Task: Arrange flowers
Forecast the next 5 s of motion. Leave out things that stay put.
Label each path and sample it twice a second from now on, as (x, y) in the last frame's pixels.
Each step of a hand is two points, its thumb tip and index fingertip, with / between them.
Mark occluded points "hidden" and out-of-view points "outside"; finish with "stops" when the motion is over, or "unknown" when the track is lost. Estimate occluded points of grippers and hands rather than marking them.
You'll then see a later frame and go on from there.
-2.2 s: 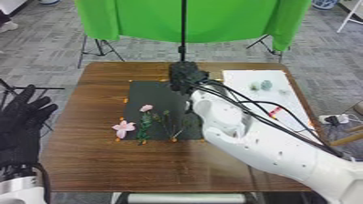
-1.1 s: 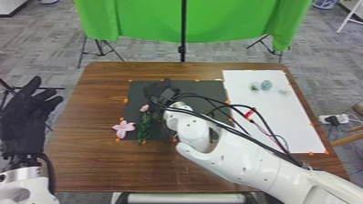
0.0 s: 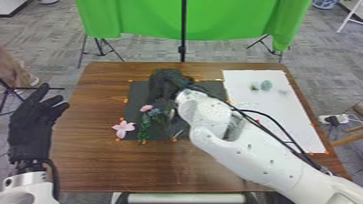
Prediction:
white daisy flower: (284, 92) hidden hidden hidden hidden hidden hidden hidden hidden hidden (200, 96)
right robot hand: (154, 99)/(154, 87) (221, 91)/(225, 83) (276, 87)/(281, 81) (281, 96)/(283, 90) (283, 94)/(289, 89) (283, 95)/(287, 90) (281, 95)/(285, 90) (275, 94)/(279, 90) (271, 96)/(273, 92) (239, 91)/(241, 87) (203, 98)/(204, 93)

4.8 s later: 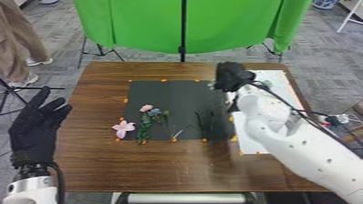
white daisy flower: (213, 86) (180, 112) (181, 117) stops
pale blue rose: hidden (255, 87) (255, 87) (255, 87) (254, 87) (252, 88) (250, 89) (247, 89) hidden hidden hidden
left robot hand: (47, 88)/(64, 100) (53, 84)/(69, 97) (51, 85)/(67, 97) (53, 85)/(68, 98) (54, 86)/(70, 98) (55, 86)/(71, 98) (57, 86)/(72, 98) (59, 85)/(74, 97) (58, 84)/(72, 96) (55, 85)/(71, 97) (54, 86)/(69, 99)
right robot hand: (216, 87)/(218, 83) (184, 114)/(183, 108) (186, 113)/(185, 101) (207, 95)/(209, 80) (252, 84)/(255, 78) (252, 91)/(254, 84) (249, 96)/(251, 89) (243, 95)/(247, 88) (240, 92)/(243, 87) (232, 92)/(233, 86) (213, 98)/(213, 92)

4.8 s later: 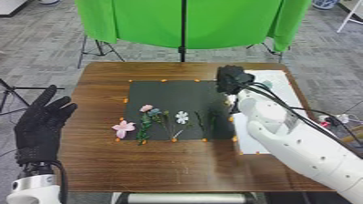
round teal flower: (266, 86) (266, 86) (266, 86) (266, 86) (266, 86) hidden (261, 89) (248, 95) (237, 106) (226, 116) (223, 118)
right robot hand: (219, 91)/(220, 86) (203, 109)/(201, 103) (205, 107)/(207, 95) (231, 91)/(237, 76) (264, 84)/(269, 78) (263, 95)/(263, 88) (262, 92)/(264, 86) (250, 97)/(252, 91) (236, 109)/(240, 100) (222, 121)/(229, 109) (216, 112)/(223, 101)

